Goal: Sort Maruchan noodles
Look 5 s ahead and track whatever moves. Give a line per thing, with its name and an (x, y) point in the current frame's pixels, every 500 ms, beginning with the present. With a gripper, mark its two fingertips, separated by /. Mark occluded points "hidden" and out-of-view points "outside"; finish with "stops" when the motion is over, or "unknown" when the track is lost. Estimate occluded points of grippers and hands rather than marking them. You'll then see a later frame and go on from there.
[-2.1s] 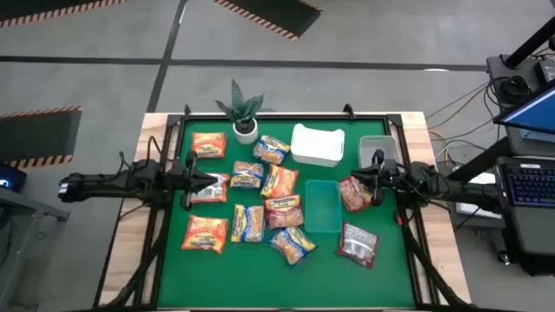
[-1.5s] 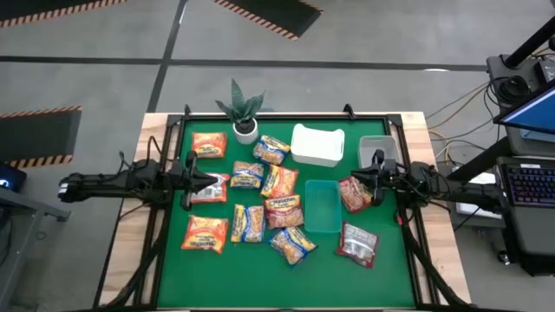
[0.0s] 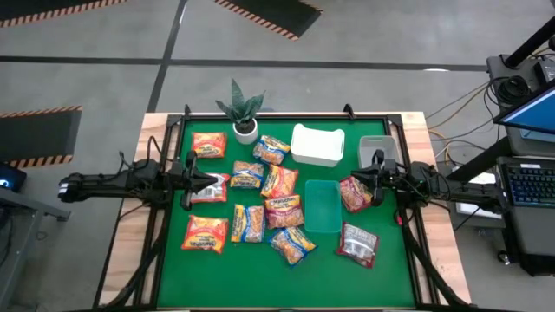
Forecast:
robot's left gripper: (218, 181)/(218, 181) (218, 181)/(218, 181) (218, 181)/(218, 181) (218, 181)/(218, 181) (218, 181)/(218, 181) (214, 174)/(214, 174) (195, 173)/(195, 173) (254, 173)/(254, 173) (269, 192)/(269, 192) (275, 193)/(275, 195) (269, 175)/(273, 186)
robot's right gripper: (349, 175)/(349, 174) (349, 175)/(349, 174) (349, 175)/(349, 174) (349, 175)/(349, 174) (352, 158)/(353, 157) (353, 158)/(354, 158) (358, 165)/(358, 165) (355, 167)/(355, 167) (356, 160)/(357, 159) stops

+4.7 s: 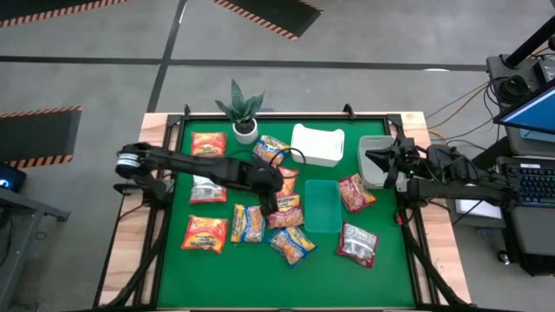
robot's left gripper: (272, 187)/(274, 193) (270, 176)/(274, 187) (270, 173)/(277, 182) (266, 174)/(274, 182) (270, 175)/(277, 182) (273, 178)/(273, 179) (285, 176)/(285, 176) (302, 171)/(302, 171) (287, 180)/(288, 181) (269, 176)/(282, 186) (270, 175)/(283, 182)
robot's right gripper: (359, 156)/(359, 155) (360, 160)/(360, 159) (358, 164)/(359, 164) (357, 168)/(357, 167) (356, 168)/(356, 167) (356, 168)/(356, 167) (356, 168)/(356, 168) stops

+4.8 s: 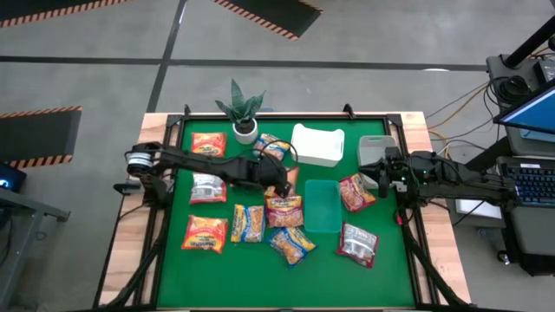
orange noodle packet: (281, 181) (282, 180) (283, 180) (286, 179) (299, 176) (327, 182) (328, 184) (325, 186) (322, 188) (321, 194) (322, 201)
robot's left gripper: (269, 174)/(282, 182) (269, 174)/(282, 179) (274, 178)/(285, 181) (278, 181)/(279, 181) (294, 173)/(294, 173) (323, 180)/(323, 181) (320, 180)/(321, 182) (321, 177)/(326, 185) (305, 184)/(308, 193) (314, 197)/(314, 199) (315, 203)/(315, 204)

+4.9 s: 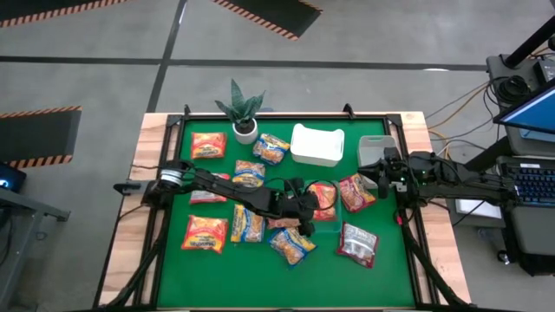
robot's left gripper: (315, 203)/(315, 204) (318, 195)/(319, 196) (310, 189)/(310, 189) (277, 169)/(277, 169) (275, 156)/(275, 156) (268, 155)/(268, 155) stops
robot's right gripper: (355, 173)/(355, 172) (354, 173)/(355, 172) (353, 173)/(354, 172) (342, 169)/(342, 168) (358, 200)/(359, 199) (368, 206)/(369, 206) (362, 201)/(372, 198) (354, 195)/(365, 191) (351, 196)/(357, 194) (352, 194)/(352, 194) (353, 186)/(353, 186)

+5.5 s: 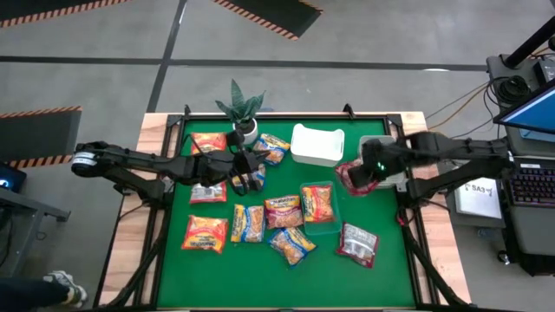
dark red noodle packet: (356, 177) (368, 164) (376, 149) (385, 163) (386, 173) (384, 174) stops
robot's left gripper: (270, 151)/(270, 151) (270, 150)/(270, 150) (267, 147)/(267, 147) (270, 150)/(270, 150) (270, 150)/(270, 150) (270, 150)/(270, 150) (270, 149)/(270, 149) (269, 165)/(269, 165) (275, 173)/(275, 174) (278, 162)/(281, 172) (277, 153)/(279, 162)
robot's right gripper: (359, 178)/(359, 177) (364, 163)/(364, 163) (376, 146)/(376, 146) (387, 165)/(387, 165) (386, 171)/(388, 171) (379, 156)/(387, 156) (371, 135)/(376, 132) (381, 155)/(383, 151) (369, 156)/(369, 151) (362, 159)/(363, 154) (364, 158)/(363, 154)

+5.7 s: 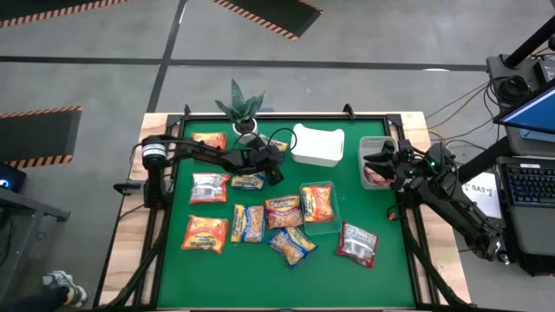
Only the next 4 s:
blue noodle packet: (271, 149) (288, 140) (304, 131) (313, 127) (315, 128) (307, 134) (297, 136) (295, 138) (302, 145)
white plastic bin: (317, 145) (317, 145) (317, 145) (317, 145) (317, 145) (316, 145) (309, 145) stops
robot's left gripper: (275, 160)/(276, 162) (281, 151)/(281, 151) (300, 129)/(300, 129) (318, 125)/(318, 125) (313, 129)/(313, 129) (305, 134)/(305, 135) (291, 136)/(292, 136) (282, 138)/(285, 140) (274, 135)/(279, 140)

